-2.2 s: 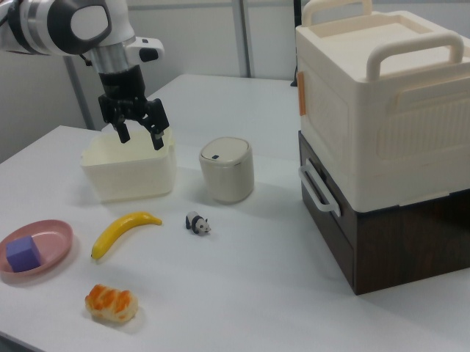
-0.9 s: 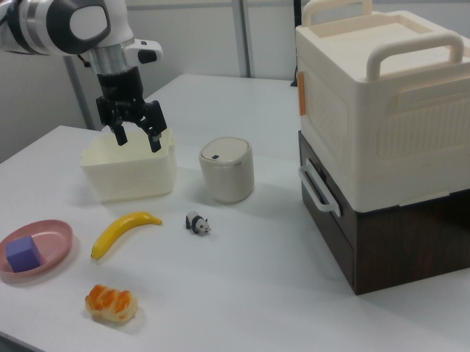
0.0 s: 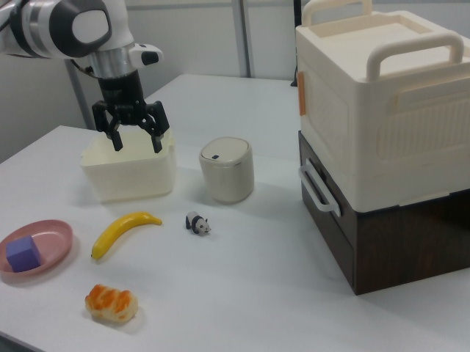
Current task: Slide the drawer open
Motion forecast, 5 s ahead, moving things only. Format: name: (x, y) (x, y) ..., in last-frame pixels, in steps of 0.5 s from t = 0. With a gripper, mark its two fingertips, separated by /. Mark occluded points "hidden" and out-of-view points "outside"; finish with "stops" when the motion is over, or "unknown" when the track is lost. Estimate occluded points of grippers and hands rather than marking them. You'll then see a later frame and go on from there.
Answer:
gripper: (157, 151)/(121, 150) (168, 156)/(129, 158) (209, 159)/(173, 169) (249, 167)/(214, 183) (282, 175)/(249, 194) (296, 169)/(266, 189) (306, 164)/(277, 185) (315, 174)/(287, 193) (311, 183)/(298, 191) (313, 186)/(303, 192) (312, 189)/(307, 192)

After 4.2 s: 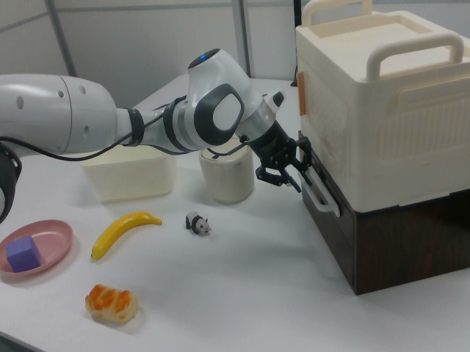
dark wooden drawer with white handle: (351, 191) (349, 191) (346, 192) (343, 192) (333, 195) (322, 197) (312, 199) stops
gripper: (310, 183)/(300, 189) (313, 188)/(305, 193) (312, 189)/(307, 192) (304, 191)/(299, 194) (285, 195)/(280, 198) (273, 198)/(268, 201) (272, 196)/(253, 207) (251, 183)/(217, 200) (218, 162)/(182, 172) (187, 152)/(156, 150) (163, 153)/(135, 145)

